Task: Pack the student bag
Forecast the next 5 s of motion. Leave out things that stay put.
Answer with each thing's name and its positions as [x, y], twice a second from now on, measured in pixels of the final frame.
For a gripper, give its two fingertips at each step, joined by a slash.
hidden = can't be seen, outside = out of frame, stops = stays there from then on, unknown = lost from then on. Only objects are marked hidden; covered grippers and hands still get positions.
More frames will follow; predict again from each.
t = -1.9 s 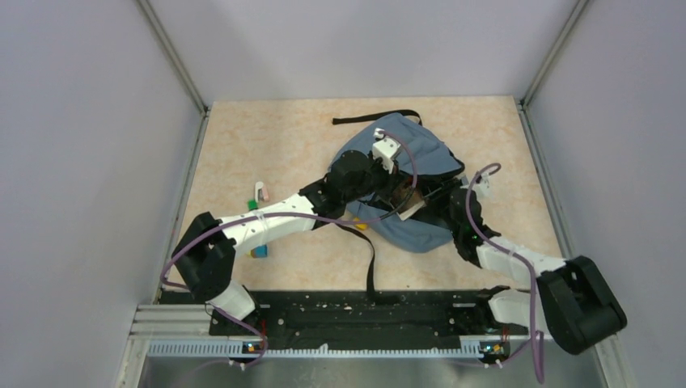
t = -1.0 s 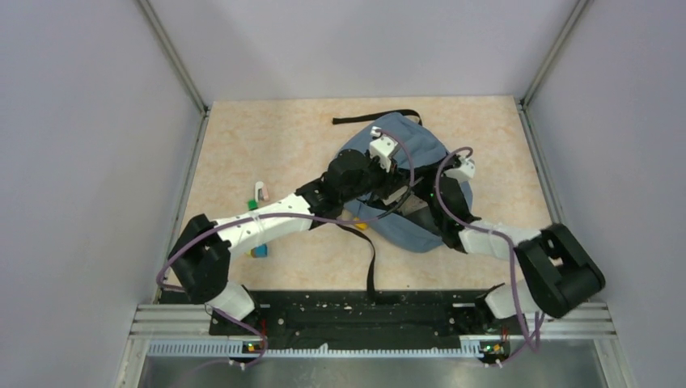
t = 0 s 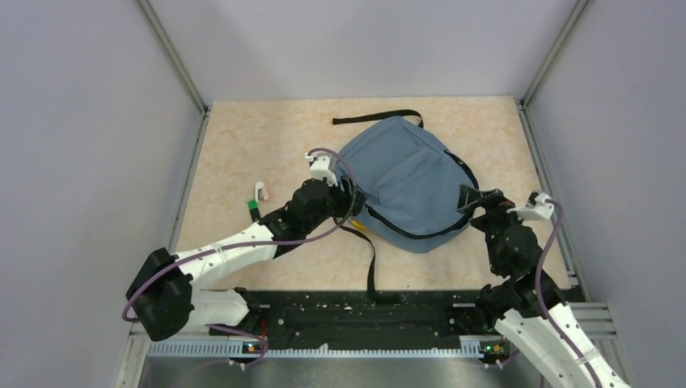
robot's left gripper: [349, 195]/[365, 195] [348, 197]/[364, 193] [358, 192]/[367, 190] [364, 196]/[364, 196] [382, 216]/[382, 216] [408, 235]/[408, 235] [379, 221]/[400, 224] [332, 213]/[357, 209] [335, 206]/[357, 199] [340, 209]/[358, 202] [354, 194]/[354, 194]
robot's right gripper: [463, 184]/[485, 197] [453, 189]/[478, 202] [447, 191]/[472, 202] [443, 192]/[468, 203] [432, 196]/[453, 203] [427, 196]/[448, 203] [414, 204]/[436, 205] [396, 232]/[414, 226] [399, 235]/[414, 230] [402, 232]/[407, 230] [407, 229]/[407, 229]

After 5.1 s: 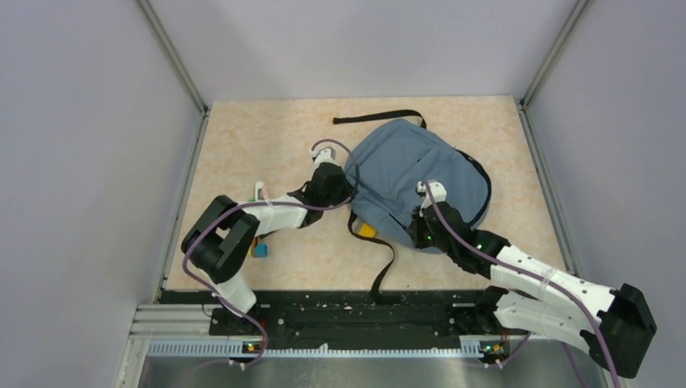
blue-grey backpack: [415, 183] [404, 175] [396, 169] [392, 167] [391, 167] [391, 167] [389, 168] [382, 168] [376, 171] stops
small yellow and grey block: [367, 230] [367, 230] [367, 231] [367, 232] [367, 232] [367, 232] [365, 233] [361, 236] [358, 242] stops
robot's left gripper: [355, 190]/[355, 190] [340, 164]/[340, 164] [320, 149]/[333, 144] [354, 187]/[372, 182] [368, 210]/[386, 204] [366, 221]/[384, 214] [375, 218]/[378, 217] [352, 204]/[352, 204] [333, 206]/[333, 206] [339, 208]/[339, 208] [338, 210]/[338, 210]
robot's right gripper: [408, 229]/[408, 229] [418, 228]/[418, 228] [417, 225]/[417, 225] [411, 225]/[411, 225] [409, 223]/[409, 223] [407, 224]/[407, 224] [407, 224]/[407, 224] [412, 222]/[412, 222] [393, 227]/[402, 224] [358, 238]/[378, 226] [348, 237]/[365, 238]

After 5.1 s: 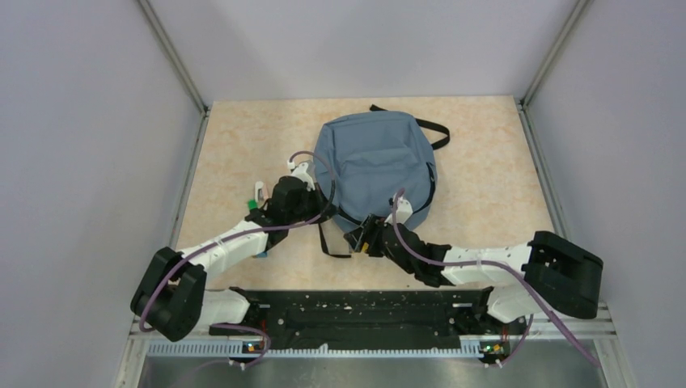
robot's left gripper: [338, 210]/[338, 210] [339, 211]/[339, 211] [339, 211]/[339, 211] [333, 210]/[333, 210] [333, 210]/[333, 210] [333, 210]/[333, 210] [333, 209]/[333, 209] [332, 207]/[332, 207] [322, 197]/[322, 197] [320, 175]/[320, 175] [320, 174]/[340, 177]
robot's right gripper: [345, 234]/[362, 236] [349, 229]/[352, 230] [350, 226]/[351, 226] [364, 228]/[368, 228] [341, 226]/[357, 210] [346, 226]/[351, 219] [351, 217]/[351, 217] [366, 217]/[366, 217] [387, 213]/[387, 213] [398, 199]/[398, 199] [391, 200]/[391, 200]

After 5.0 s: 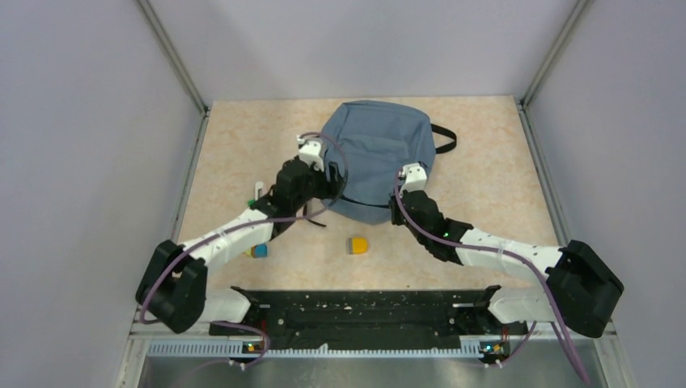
blue-grey backpack: [373, 161] [373, 161] [373, 161] [373, 163] [367, 170] [364, 172] [378, 171] [382, 170] [386, 171] [395, 168] [400, 167]
robot's left gripper: [324, 175]/[344, 180] [357, 192]/[372, 212] [370, 198]/[383, 220] [375, 207]/[375, 207] [360, 213]/[360, 213] [355, 216]/[355, 216] [411, 201]/[411, 201] [394, 179]/[415, 196] [326, 187]/[352, 192] [311, 195]/[337, 198] [290, 193]/[319, 198]
robot's right gripper: [391, 200]/[391, 200] [390, 202]/[390, 202] [390, 202]/[390, 202] [394, 199]/[394, 199] [411, 186]/[411, 186] [409, 179]/[410, 179] [426, 168]/[456, 171] [437, 186]/[467, 192] [420, 215]/[434, 219] [452, 194]/[452, 194] [471, 163]/[492, 172]

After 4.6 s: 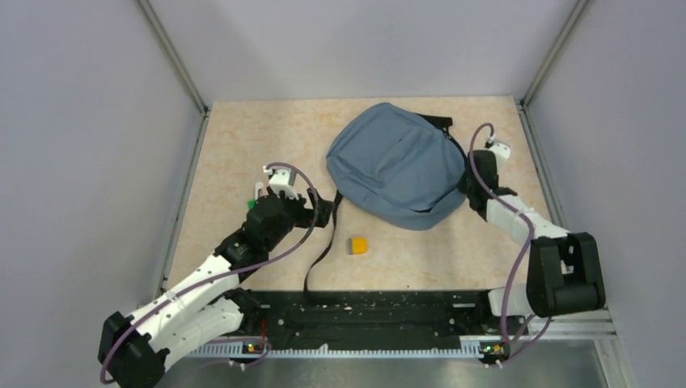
blue-grey backpack: [398, 167] [401, 167] [404, 167] [406, 167] [406, 167] [420, 170] [443, 174] [446, 175] [447, 175] [446, 175] [437, 178]
robot's left gripper: [306, 200]/[333, 202] [285, 192]/[315, 196] [274, 190]/[306, 193] [265, 191]/[297, 194] [263, 191]/[295, 194] [262, 192]/[294, 195] [274, 194]/[302, 195] [330, 194]/[351, 192] [363, 166]/[383, 163] [384, 164]/[385, 163] [375, 179]/[375, 179]
robot's right gripper: [467, 181]/[467, 181] [466, 159]/[490, 168] [406, 169]/[430, 172] [389, 172]/[414, 173] [382, 173]/[406, 174] [397, 175]/[398, 175] [458, 177]/[474, 181] [436, 170]/[462, 175] [427, 157]/[446, 160] [436, 152]/[450, 155] [431, 151]/[438, 152]

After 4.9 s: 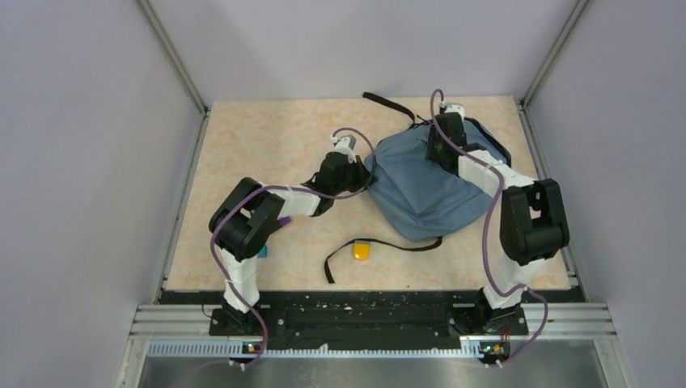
robot's left gripper: [375, 178]/[375, 178] [374, 179]/[374, 179] [372, 180]/[372, 180] [371, 180]/[371, 180] [367, 167]/[367, 167] [365, 160]/[365, 160] [349, 155]/[365, 157] [363, 166]/[379, 169] [366, 172]/[381, 174] [367, 178]/[382, 180] [366, 189]/[381, 192]
robot's right gripper: [431, 152]/[440, 152] [432, 148]/[432, 148] [439, 160]/[439, 160] [443, 182]/[443, 182] [447, 195]/[447, 195] [441, 207]/[441, 207] [428, 184]/[454, 187] [439, 168]/[465, 170] [432, 171]/[459, 171] [417, 179]/[442, 178] [418, 165]/[442, 166]

